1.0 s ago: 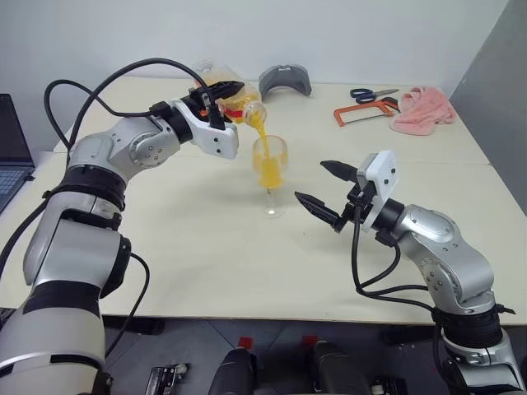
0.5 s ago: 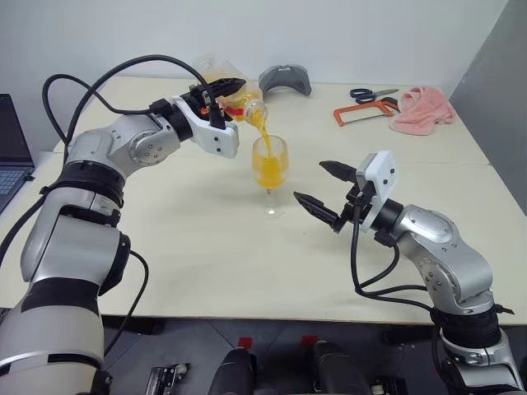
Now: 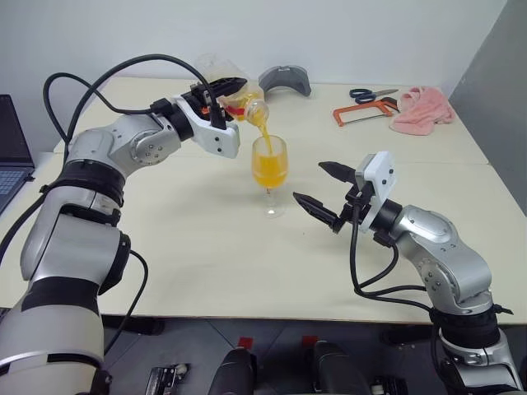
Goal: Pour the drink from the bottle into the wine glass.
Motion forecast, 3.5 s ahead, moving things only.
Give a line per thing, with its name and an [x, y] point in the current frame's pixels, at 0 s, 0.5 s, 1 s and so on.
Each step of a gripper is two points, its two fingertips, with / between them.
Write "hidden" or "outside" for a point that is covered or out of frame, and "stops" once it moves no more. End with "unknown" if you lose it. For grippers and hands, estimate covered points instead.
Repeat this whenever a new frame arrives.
clear plastic juice bottle: [227, 86] [227, 86] [226, 86] [228, 94] [177, 142] [165, 159] [161, 167] [161, 167]
left gripper: [247, 81]/[222, 100] [247, 80]/[222, 99] [246, 81]/[221, 100] [233, 75]/[209, 91] [188, 132]/[153, 130] [175, 149]/[140, 148] [171, 164]/[136, 162] [173, 184]/[135, 180]
right gripper: [318, 164]/[292, 193] [316, 165]/[291, 194] [315, 167]/[290, 196] [315, 164]/[290, 193] [286, 177]/[265, 215] [263, 181]/[244, 220] [261, 189]/[242, 227] [283, 203]/[264, 237]

